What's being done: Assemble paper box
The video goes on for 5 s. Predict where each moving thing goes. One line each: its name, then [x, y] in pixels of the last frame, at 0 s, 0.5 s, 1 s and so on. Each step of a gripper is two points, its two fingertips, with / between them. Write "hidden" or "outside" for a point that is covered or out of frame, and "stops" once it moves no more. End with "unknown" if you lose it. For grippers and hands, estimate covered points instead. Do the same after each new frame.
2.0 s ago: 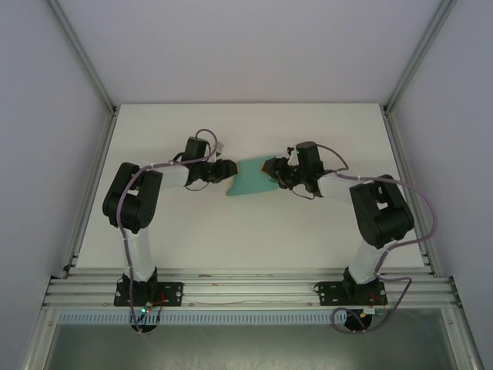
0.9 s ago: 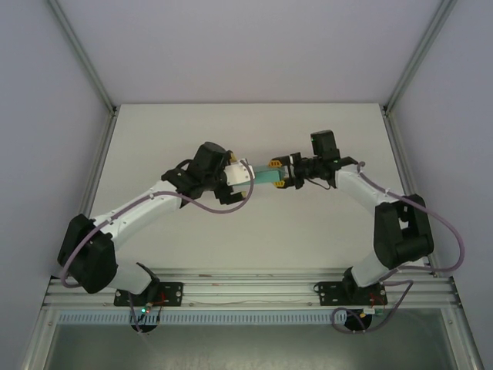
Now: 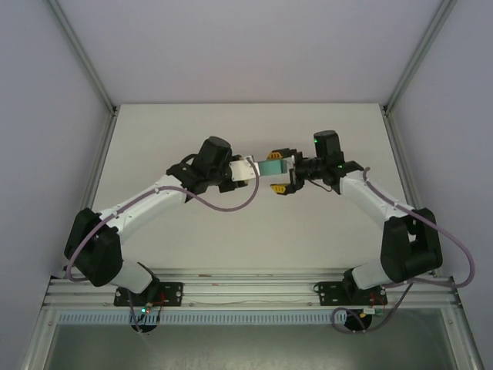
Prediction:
teal paper box: [262, 170] [258, 180] [254, 190] [252, 196] [253, 195] [253, 195] [253, 195] [253, 195] [253, 193] [254, 194] [246, 197]
robot's left gripper: [245, 164]/[247, 176] [238, 188]/[239, 199] [240, 194]/[241, 204] [239, 193]/[241, 202] [239, 193]/[241, 203] [240, 193]/[242, 202] [240, 192]/[242, 202] [240, 191]/[242, 201] [240, 190]/[243, 200] [240, 187]/[245, 202] [228, 170]/[244, 192]
robot's right gripper: [266, 161]/[271, 184] [303, 149]/[323, 165] [282, 171]/[300, 161] [271, 186]/[281, 175] [273, 177]/[276, 174] [274, 182]/[279, 174] [272, 184]/[275, 180] [272, 178]/[272, 178] [271, 179]/[271, 179] [273, 183]/[273, 183] [265, 185]/[265, 185]

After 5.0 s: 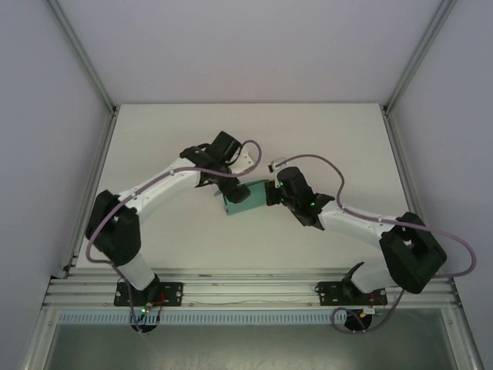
robot's left gripper: [228, 170]/[244, 192] [209, 178]/[223, 188] [217, 183]/[223, 188] [223, 185]/[224, 185] [225, 184]/[225, 184] [224, 190]/[225, 190] [224, 188]/[225, 188] [227, 188]/[227, 188] [216, 191]/[234, 197] [206, 183]/[228, 182] [223, 192]/[226, 192]

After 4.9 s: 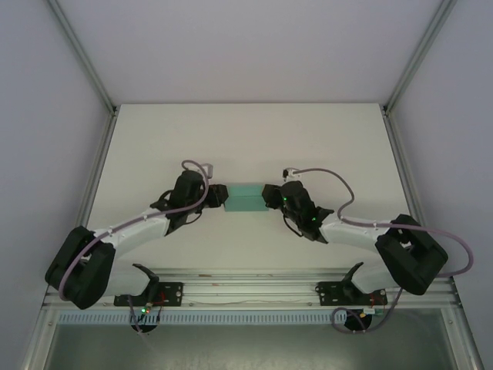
robot's left gripper: [222, 190]/[227, 190] [225, 188]/[226, 188] [203, 165]/[230, 164] [201, 187]/[223, 187] [212, 194]/[228, 193] [224, 191]/[229, 190] [225, 191]/[226, 191] [220, 186]/[229, 185] [208, 183]/[229, 182] [217, 189]/[228, 188] [220, 187]/[228, 187]
robot's right gripper: [263, 191]/[267, 191] [264, 187]/[266, 187] [254, 175]/[267, 170] [263, 183]/[275, 177] [267, 188]/[272, 187] [267, 188]/[267, 188] [268, 191]/[268, 191] [263, 197]/[272, 195] [264, 197]/[275, 195] [260, 197]/[271, 194] [250, 195]/[262, 182]

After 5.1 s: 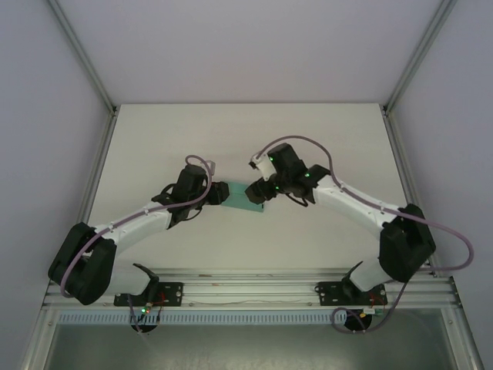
teal paper box: [243, 196] [244, 196] [251, 179] [269, 165] [266, 172] [266, 172] [267, 172] [270, 171] [273, 168] stops
robot's left gripper: [220, 187]/[228, 187] [222, 186]/[231, 186] [204, 183]/[226, 183] [182, 191]/[208, 188] [182, 195]/[207, 191] [202, 193]/[225, 193] [248, 184]/[265, 186] [259, 178]/[274, 180] [260, 174]/[271, 168] [264, 168]/[265, 167] [264, 172]/[267, 170]
robot's right gripper: [247, 195]/[258, 180] [249, 201]/[251, 189] [256, 184]/[259, 174] [269, 173]/[271, 164] [268, 193]/[269, 173] [264, 191]/[273, 165] [266, 160]/[279, 148] [267, 166]/[277, 159] stops

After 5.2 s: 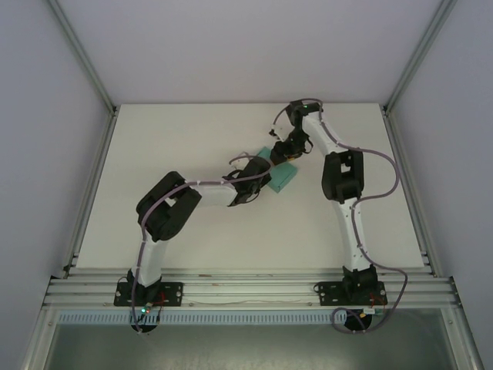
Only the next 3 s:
teal paper box: [274, 170] [268, 175] [262, 180] [258, 182] stops
robot's left gripper: [264, 174]/[268, 172] [265, 185]/[270, 182] [269, 192]/[276, 189] [277, 192]/[285, 188] [261, 178]/[285, 171] [130, 170]/[156, 154] [132, 180]/[158, 172]
robot's right gripper: [270, 166]/[277, 162] [269, 172]/[274, 167] [265, 175]/[271, 168] [255, 177]/[261, 168] [259, 155]/[270, 139] [305, 173]/[330, 162] [331, 180]/[358, 182]

